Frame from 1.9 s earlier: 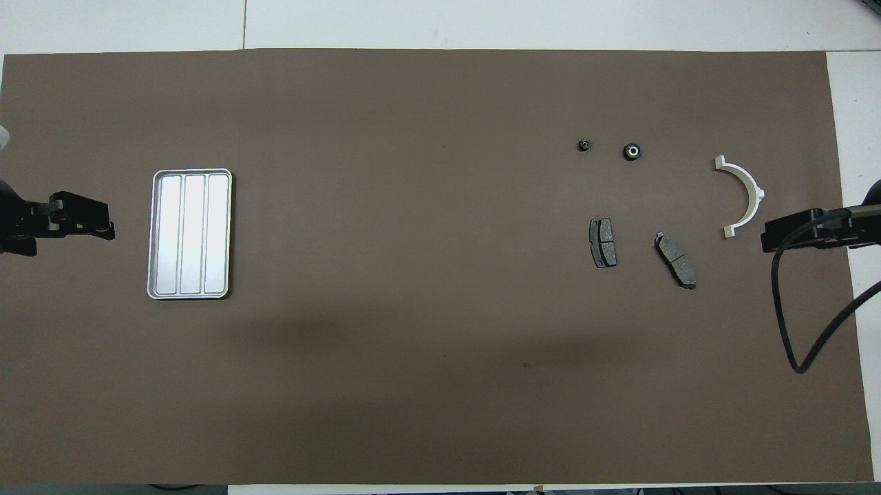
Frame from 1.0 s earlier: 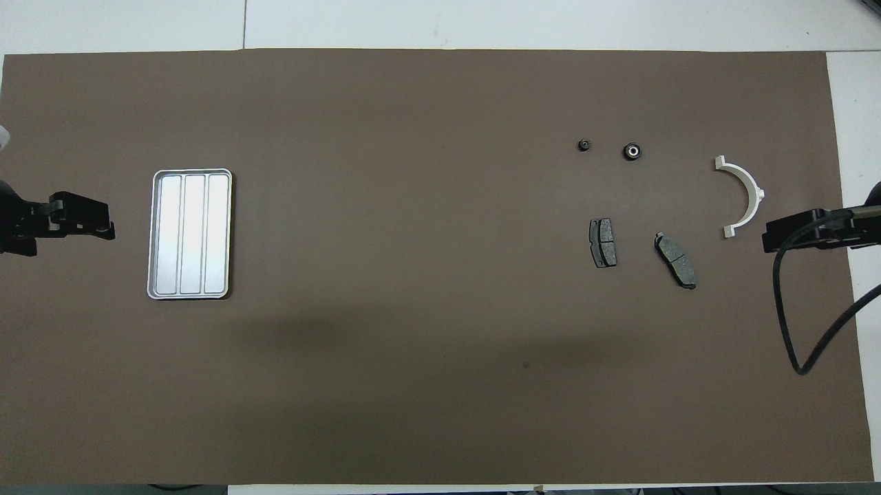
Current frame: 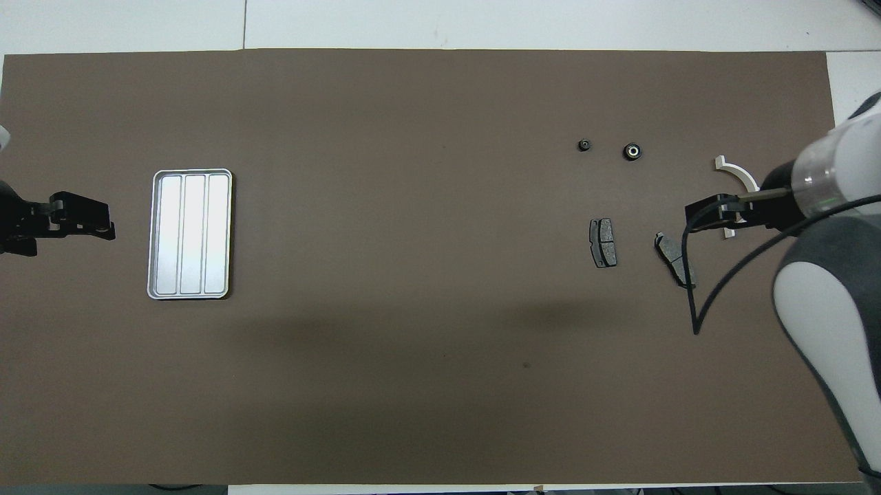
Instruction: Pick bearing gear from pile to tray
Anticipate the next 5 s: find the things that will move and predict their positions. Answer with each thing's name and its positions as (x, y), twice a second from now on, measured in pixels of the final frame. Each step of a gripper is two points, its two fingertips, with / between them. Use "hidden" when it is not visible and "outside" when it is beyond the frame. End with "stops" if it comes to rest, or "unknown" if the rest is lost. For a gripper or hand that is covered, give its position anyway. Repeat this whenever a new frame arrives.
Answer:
robot's right gripper: (766, 220)/(695, 225) (669, 186)/(613, 188) (629, 168)/(580, 169) (619, 157)/(572, 159) (610, 152)/(565, 154) (607, 148)/(568, 148) (600, 143)/(571, 143) (591, 139)/(579, 138) (594, 144)/(582, 144) (601, 150)/(587, 150) (480, 215)/(466, 210)

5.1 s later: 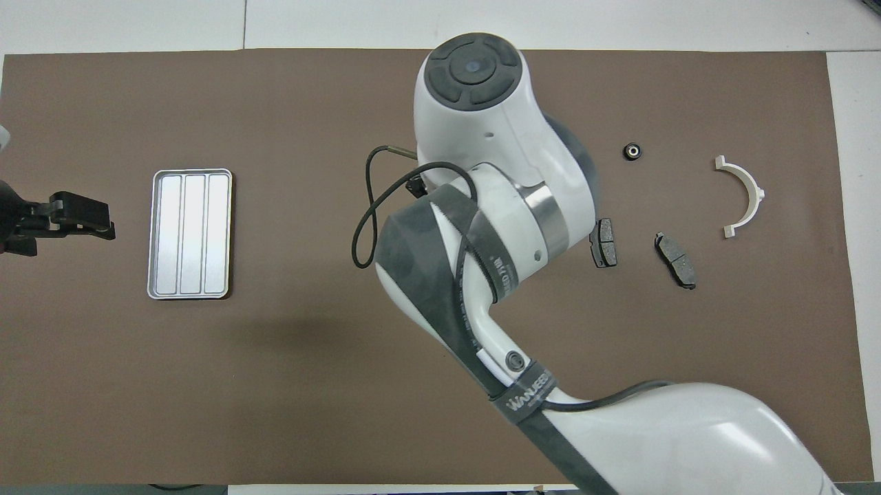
robot's left gripper: (105, 234)/(32, 250) (106, 235)/(32, 251) (108, 235)/(35, 251) (126, 239)/(53, 253) (149, 241)/(80, 255) (308, 216)/(256, 240) (383, 227)/(344, 253) (381, 230)/(348, 252) (383, 239)/(354, 258) (377, 245)/(364, 253) (346, 244)/(335, 250)
robot's right gripper: (462, 223)/(448, 217) (381, 251)/(370, 244) (382, 248)/(372, 242) (386, 251)/(371, 242) (441, 226)/(397, 202) (574, 154)/(516, 146) (667, 138)/(611, 138) (666, 146)/(616, 145) (654, 146)/(606, 145) stops

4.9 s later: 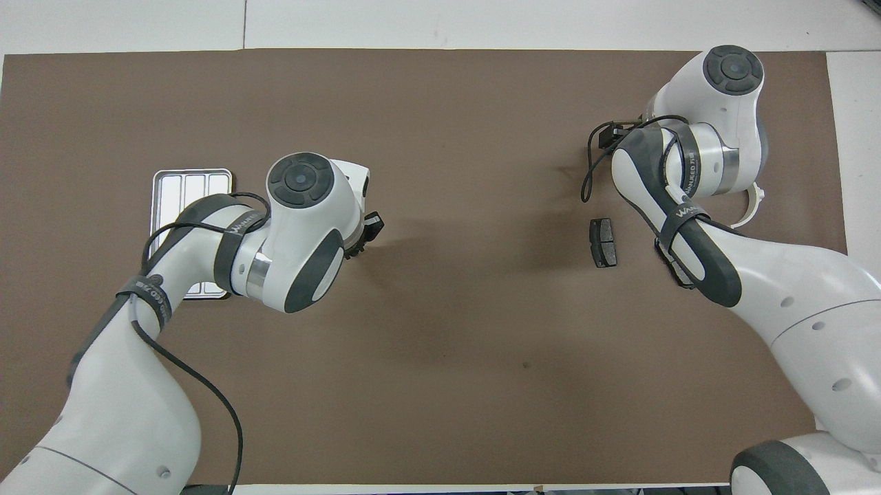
small black bearing gear: hidden (231, 233) (201, 249) (187, 264) (189, 270) (190, 272) (189, 272) (189, 272) (189, 272) hidden (189, 272)
robot's left gripper: (358, 247)/(348, 253) (227, 233)/(214, 237) (179, 250)/(166, 251) (189, 268)/(177, 269) (191, 271)/(179, 271) (192, 270)/(180, 270) (199, 271)/(176, 272) (207, 250)/(158, 256) (224, 240)/(173, 250) (313, 225)/(265, 248) (410, 230)/(370, 256)
robot's right gripper: (655, 152)/(609, 150) (645, 151)/(616, 149) (641, 150)/(624, 149) (651, 156)/(633, 155) (566, 188)/(543, 183) (426, 238)/(407, 227) (398, 247)/(383, 237) (404, 251)/(389, 242) (444, 236)/(403, 208) (545, 169)/(491, 150) (624, 145)/(567, 134)

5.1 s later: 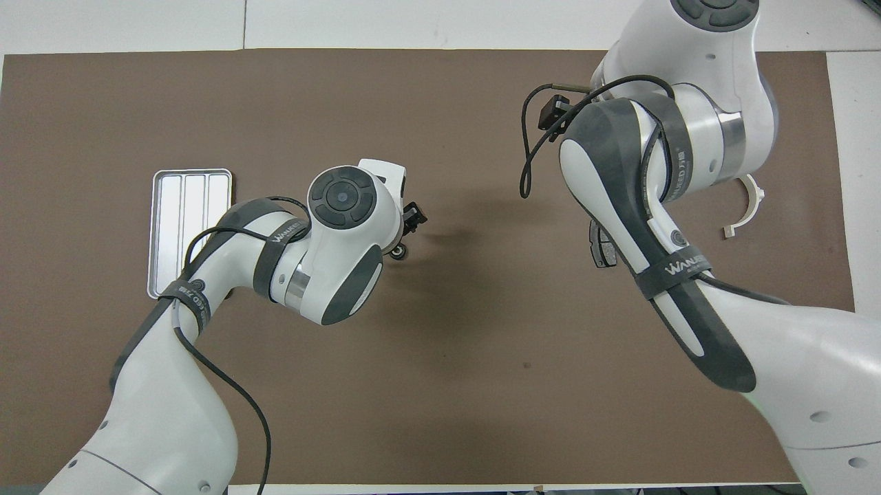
larger black bearing gear with silver centre: (396, 250) (396, 250) hidden hidden hidden (216, 210) (197, 209) (190, 215) stops
robot's left gripper: (410, 230)/(370, 256) (407, 233)/(371, 257) (409, 240)/(380, 258) (405, 244)/(384, 257) (374, 241)/(359, 250) (226, 211)/(209, 219) (198, 207)/(181, 214) (191, 213)/(175, 220) (196, 219)/(179, 225) (202, 213)/(167, 227) (140, 220)/(83, 244)
robot's right gripper: (636, 142)/(579, 133) (741, 147)/(676, 148) (796, 191)/(722, 192) (821, 196)/(745, 196) (830, 195)/(753, 199) (840, 200)/(761, 204) (835, 230)/(757, 234) stops

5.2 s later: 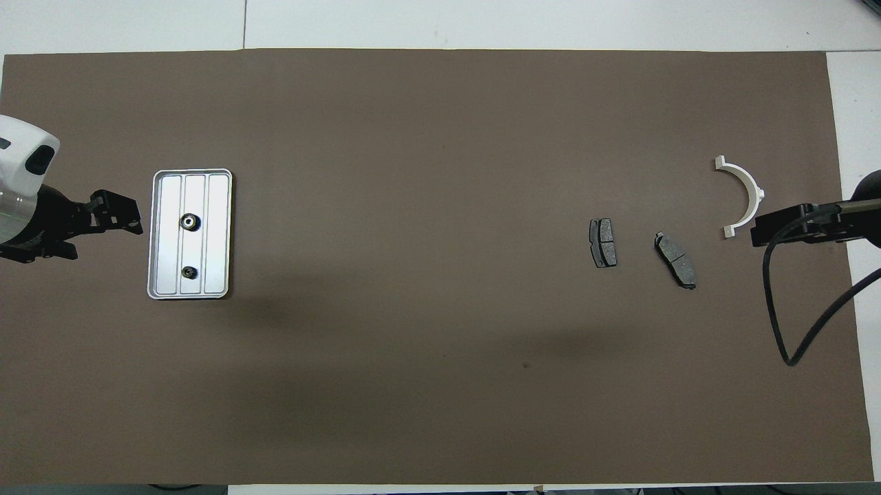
robot's left gripper: (130, 232)/(68, 256) (134, 225)/(69, 249) (125, 226)/(58, 243) (111, 223)/(40, 235) (101, 227)/(28, 240) stops
robot's right gripper: (836, 233)/(758, 237) (836, 233)/(758, 237) (836, 233)/(758, 237) (836, 233)/(758, 237) (836, 233)/(758, 237) (836, 233)/(758, 237) (836, 233)/(758, 237) (836, 233)/(758, 237) (836, 233)/(758, 237) (838, 233)/(759, 237) (859, 235)/(777, 239)

